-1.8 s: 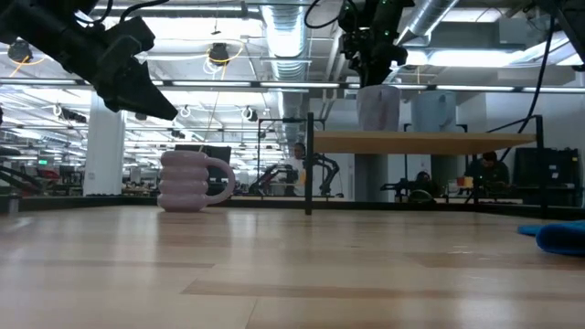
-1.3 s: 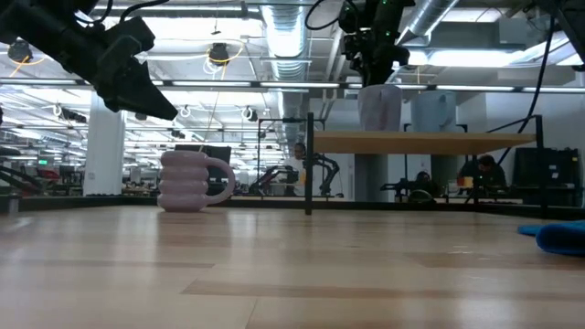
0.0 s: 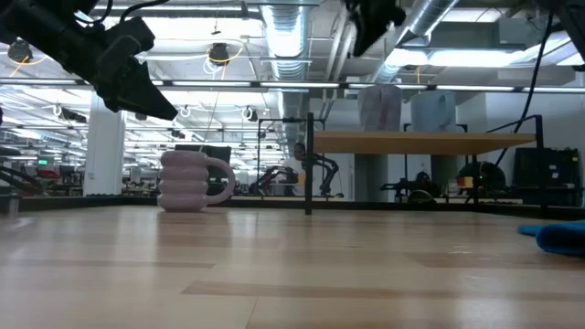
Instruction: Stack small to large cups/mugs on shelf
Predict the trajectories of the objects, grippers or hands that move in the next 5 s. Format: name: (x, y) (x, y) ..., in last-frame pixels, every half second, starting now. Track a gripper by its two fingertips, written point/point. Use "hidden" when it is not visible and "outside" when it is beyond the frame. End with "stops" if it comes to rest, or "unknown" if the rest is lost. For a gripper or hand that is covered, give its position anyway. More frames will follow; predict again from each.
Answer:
robot's right gripper: (358, 62)/(355, 61) (372, 7)/(370, 11) outside outside (449, 35)/(440, 42) (461, 65)/(451, 71) (466, 83)/(456, 88) (467, 95)/(458, 99) stops

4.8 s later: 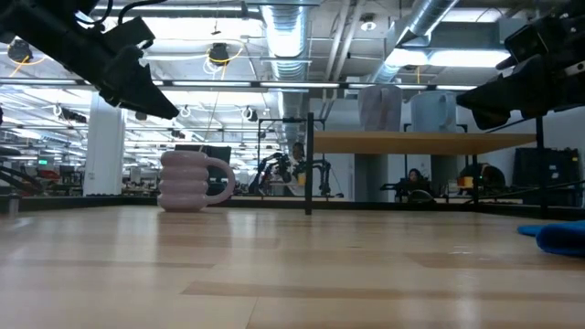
robot's left gripper: (173, 116)/(178, 114) (173, 117)/(180, 110) (164, 75)/(177, 67) (147, 72)/(164, 64) (156, 123)/(174, 123) (152, 157)/(169, 162) (165, 162)/(181, 166) (169, 163)/(184, 166) (174, 163)/(188, 166) (175, 163)/(186, 165) (179, 164)/(183, 164)

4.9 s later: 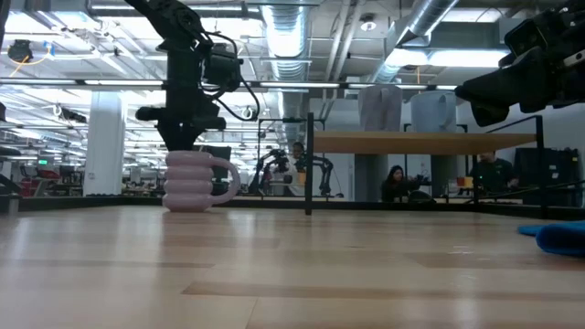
pink ribbed mug: (195, 181) (205, 177) (223, 162) (261, 111) (303, 73) (335, 101) (334, 148) (333, 171) (336, 176) stops
robot's left gripper: (178, 163)/(183, 164) (186, 165)/(187, 165) (205, 158)/(205, 158) (252, 111)/(252, 111) (296, 72)/(296, 72) (329, 94)/(329, 94) (348, 125)/(347, 125) (355, 148)/(354, 148) (355, 147)/(352, 149) (363, 143)/(353, 150) (394, 73)/(391, 75)

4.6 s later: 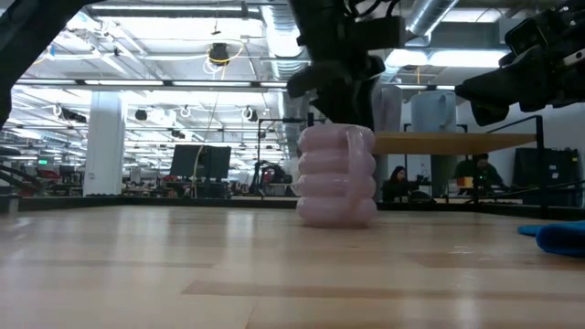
robot's left gripper: (371, 137)/(362, 145) (391, 53)/(389, 53) outside outside outside outside outside (147, 57)/(148, 49) (140, 83)/(141, 75) (138, 95)/(138, 89) (138, 95)/(138, 89)
robot's right gripper: (466, 85)/(456, 91) (467, 88)/(457, 95) (468, 89)/(458, 96) (489, 80)/(475, 89) (495, 75)/(481, 84) (494, 72)/(480, 81) (493, 69)/(478, 78) (492, 69)/(478, 78) (492, 69)/(478, 78) (492, 79)/(478, 87) outside

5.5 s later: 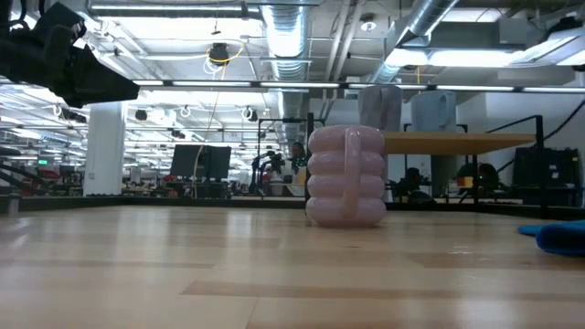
robot's right gripper: outside outside outside outside (354, 35)/(352, 56) (353, 106)/(353, 117) (350, 149)/(349, 155) (349, 154)/(348, 158) stops

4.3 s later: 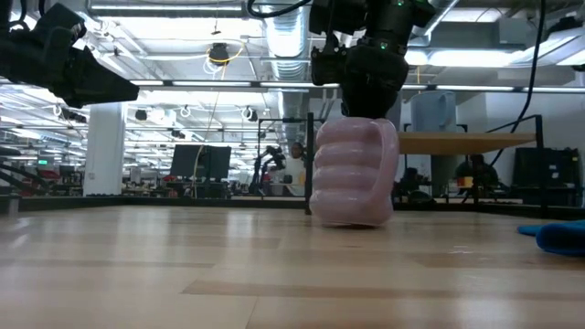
pink ribbed mug: (355, 172) (355, 172) (356, 172) (356, 172) (356, 172) (356, 172) (358, 171) (363, 145) (369, 79) (362, 62) (343, 67)
robot's right gripper: (348, 155)/(347, 156) (350, 155)/(349, 156) (350, 155)/(350, 156) (350, 155)/(350, 156) (350, 155)/(350, 156) (350, 155)/(350, 156) (350, 155)/(350, 156) (354, 141)/(353, 142) (364, 74)/(364, 75) (356, 50)/(356, 51) (341, 59)/(341, 60)

